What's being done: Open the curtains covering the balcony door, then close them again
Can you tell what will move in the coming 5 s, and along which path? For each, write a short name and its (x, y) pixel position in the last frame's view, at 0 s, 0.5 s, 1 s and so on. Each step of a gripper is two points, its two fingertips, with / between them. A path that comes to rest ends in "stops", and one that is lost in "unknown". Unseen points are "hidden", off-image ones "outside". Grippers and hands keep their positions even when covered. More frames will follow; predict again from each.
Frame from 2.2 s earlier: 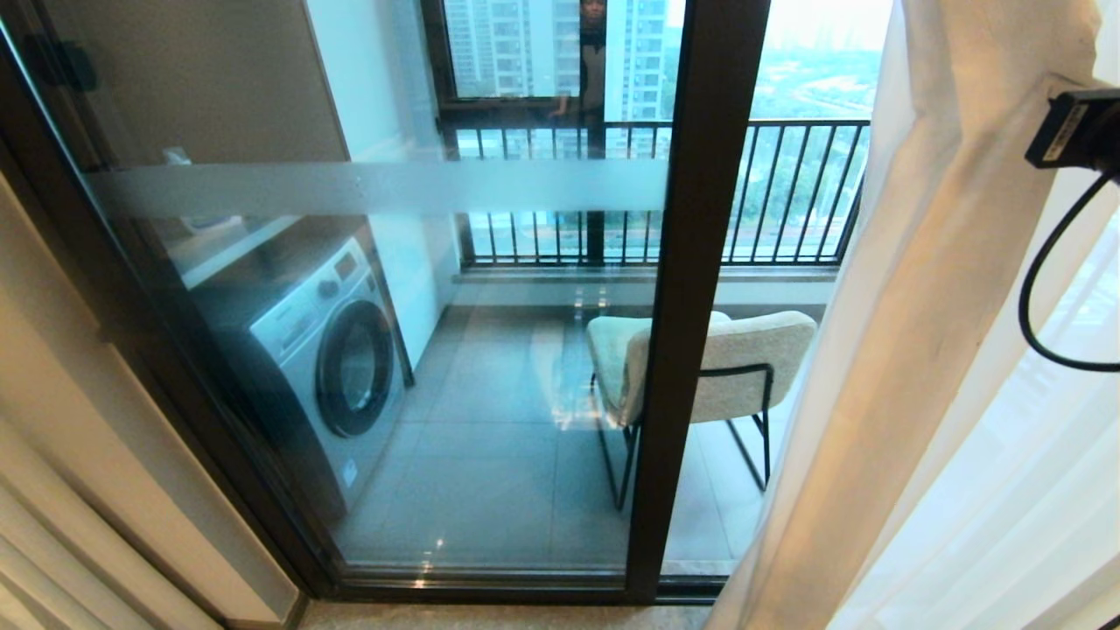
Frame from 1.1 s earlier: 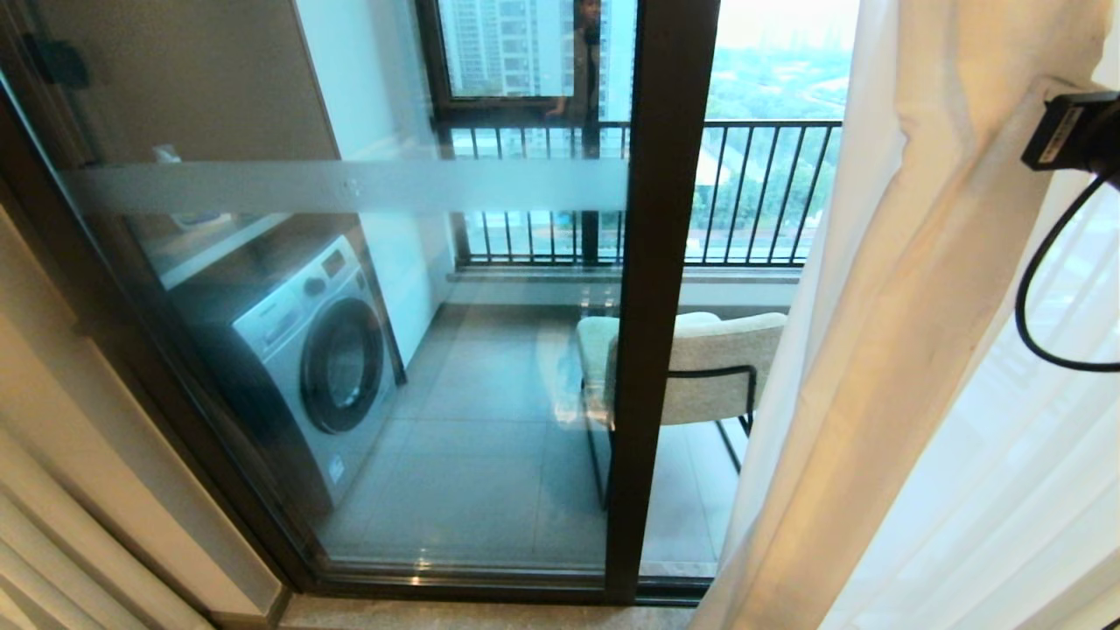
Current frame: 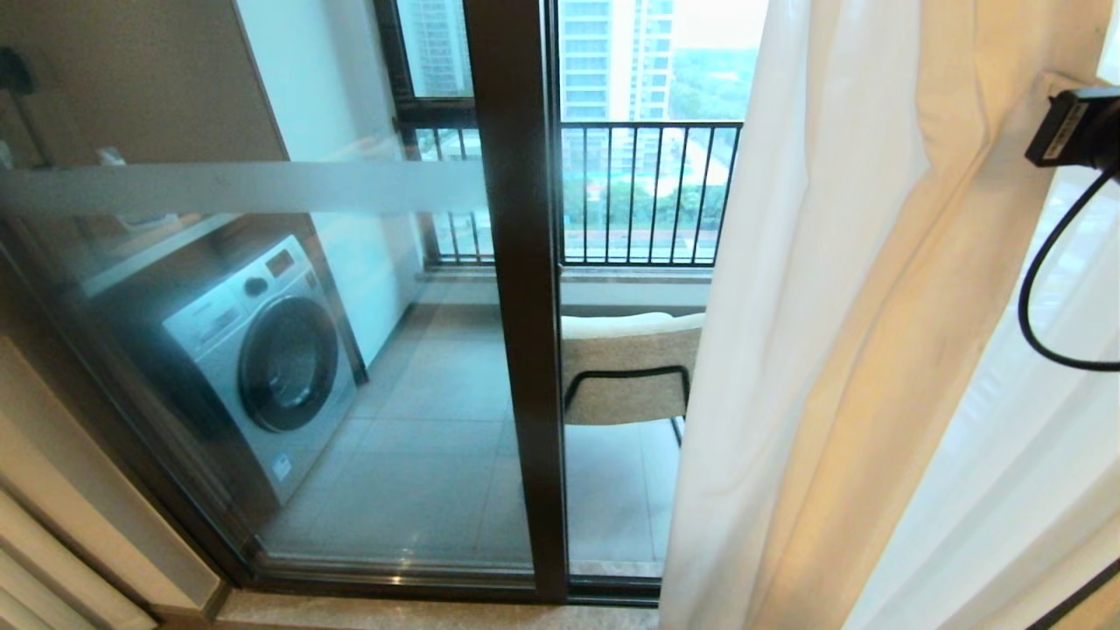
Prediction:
sheer white curtain: (910, 326) (899, 321) (885, 311) (866, 290) (839, 274) (819, 271) (815, 271) (815, 271) (805, 272) (805, 274) (843, 281)
robot's right gripper: (1043, 87)/(1047, 87) (1043, 87)/(1047, 87) (1044, 87)/(1048, 87) (1042, 88)/(1046, 87) (1044, 87)/(1048, 87) (1044, 87)/(1048, 87) (1044, 87)/(1048, 87) (1044, 85)/(1048, 85) (1058, 36)/(1062, 36) outside outside

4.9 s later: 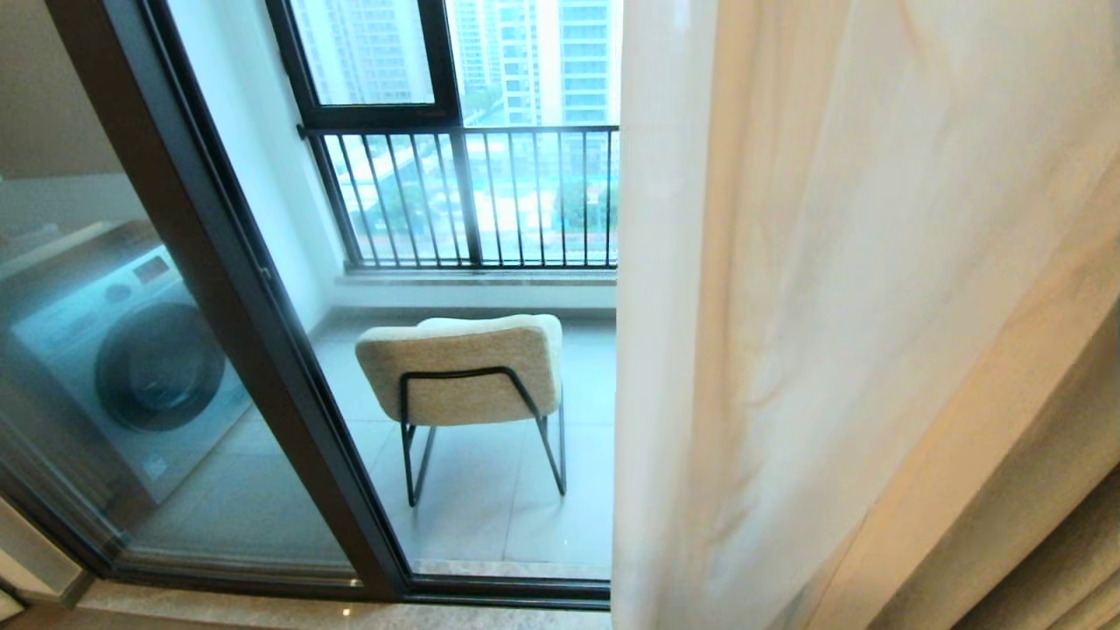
sheer white curtain: (829, 277) (880, 293) (950, 346) (984, 368) (992, 373) (968, 346) (931, 301) (918, 294) stops
robot's right gripper: outside outside outside outside outside outside outside (1088, 77)/(1097, 80) (1098, 93)/outside outside outside

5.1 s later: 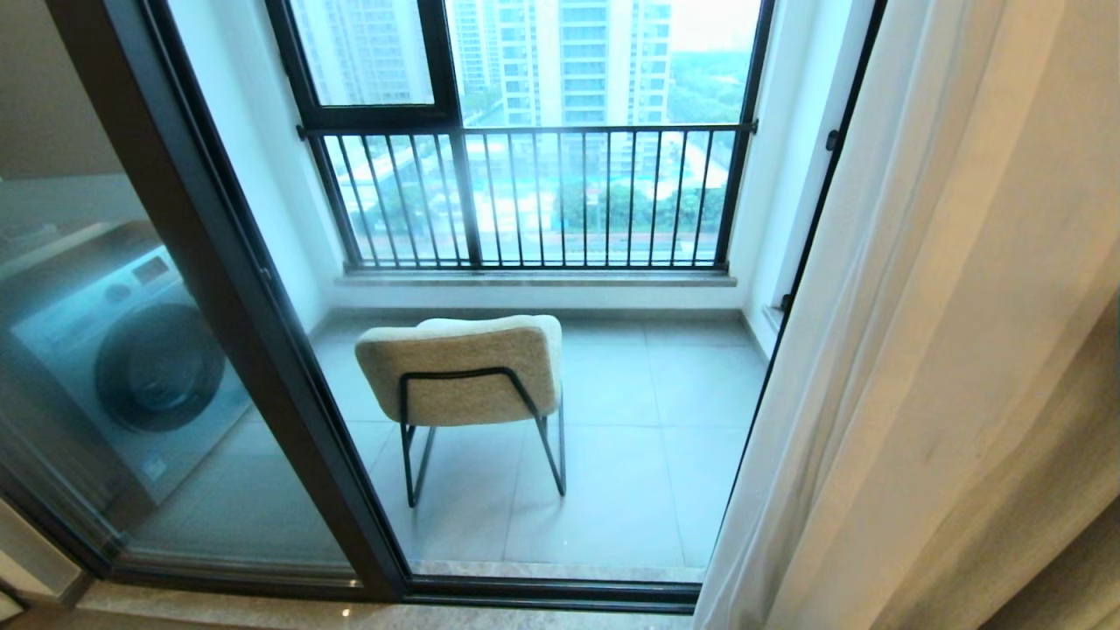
robot's right gripper: outside (1118, 408)/outside outside outside outside outside outside outside stops

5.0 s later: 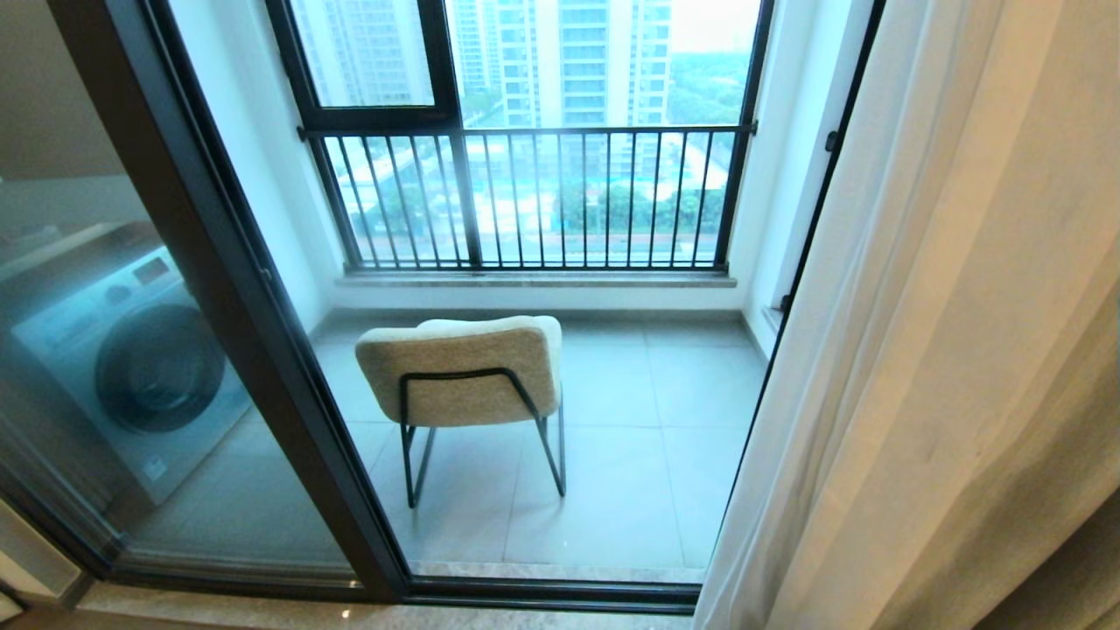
sheer white curtain: (921, 297) (921, 297) (921, 297) (921, 297) (921, 297) (921, 297) (921, 297) (921, 297) (917, 298) (905, 301) (889, 297)
robot's right gripper: outside outside outside outside outside outside outside (1073, 132)/outside (967, 71)/(1079, 60) (901, 78)/(1005, 67) (879, 86)/(979, 73)

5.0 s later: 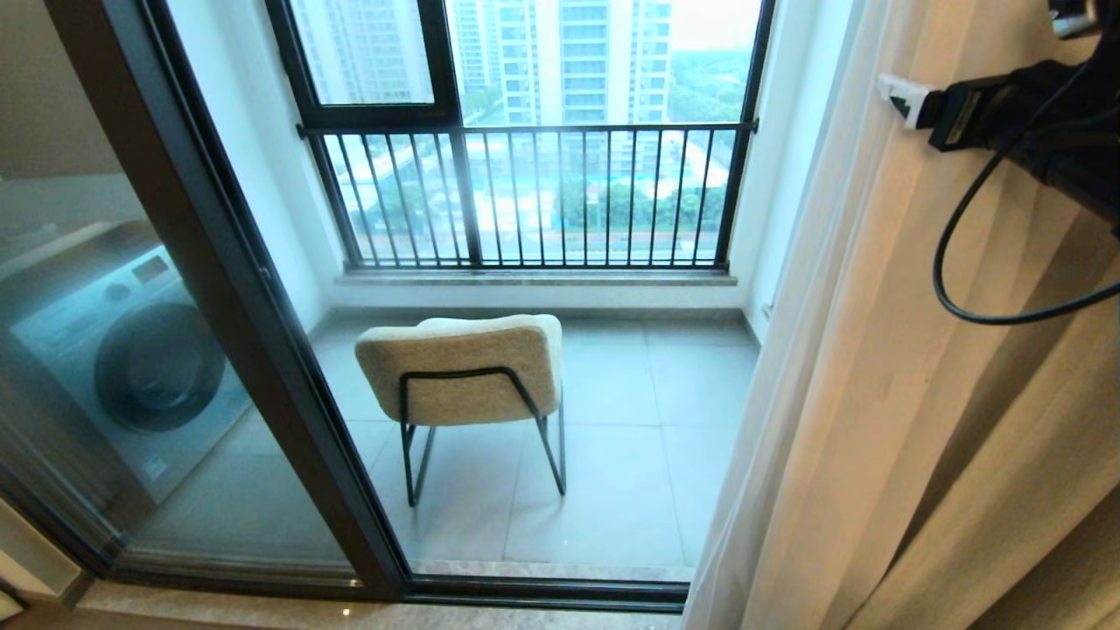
sheer white curtain: (889, 297) (886, 297) (889, 297) (889, 297) (890, 297) (897, 297) (900, 297) (903, 295) (913, 294) (931, 301) (949, 331)
robot's right gripper: (879, 86)/(979, 73) (898, 92)/(945, 86) (930, 82)/(934, 82) (943, 65)/(947, 65) (957, 57)/(961, 56) (971, 64)/(975, 64) (989, 70)/(993, 70) stops

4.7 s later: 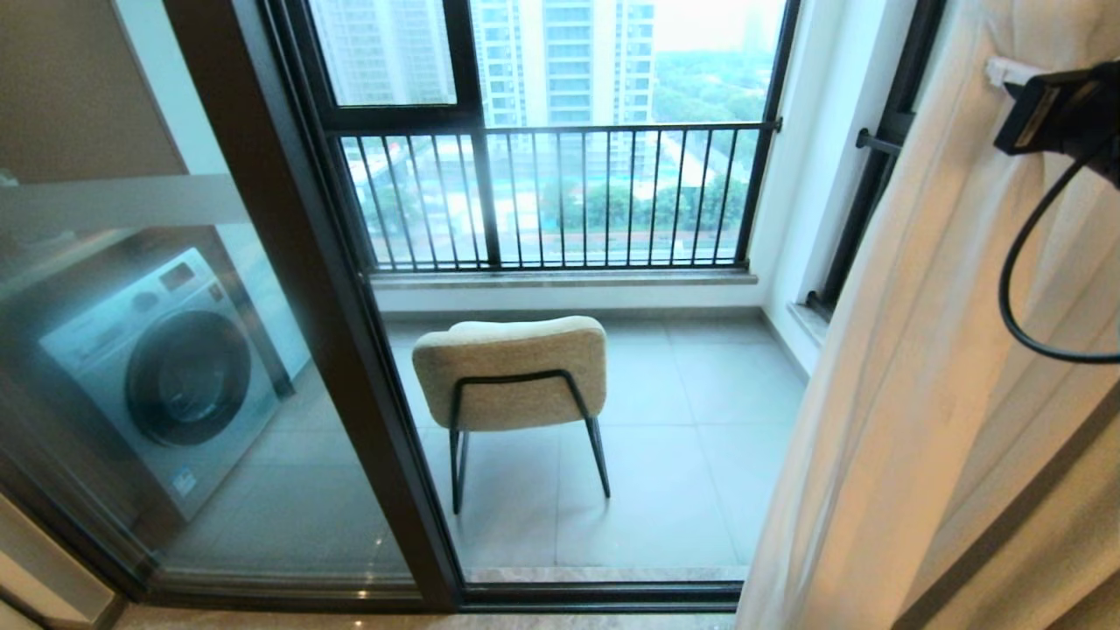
sheer white curtain: (938, 304) (954, 344) (960, 354) (965, 362) (968, 364) (965, 363) (958, 363) (950, 366) (947, 359) (933, 348) (902, 334)
robot's right gripper: (989, 71)/(994, 70) (988, 71)/(993, 70) (986, 69)/(990, 68) (977, 72)/(982, 71) (976, 73)/(980, 73) (972, 77)/(976, 76) (971, 79)/(975, 78) (972, 76)/(976, 75) (965, 70)/(969, 69) (904, 24)/(908, 24) (759, 34)/(763, 33)

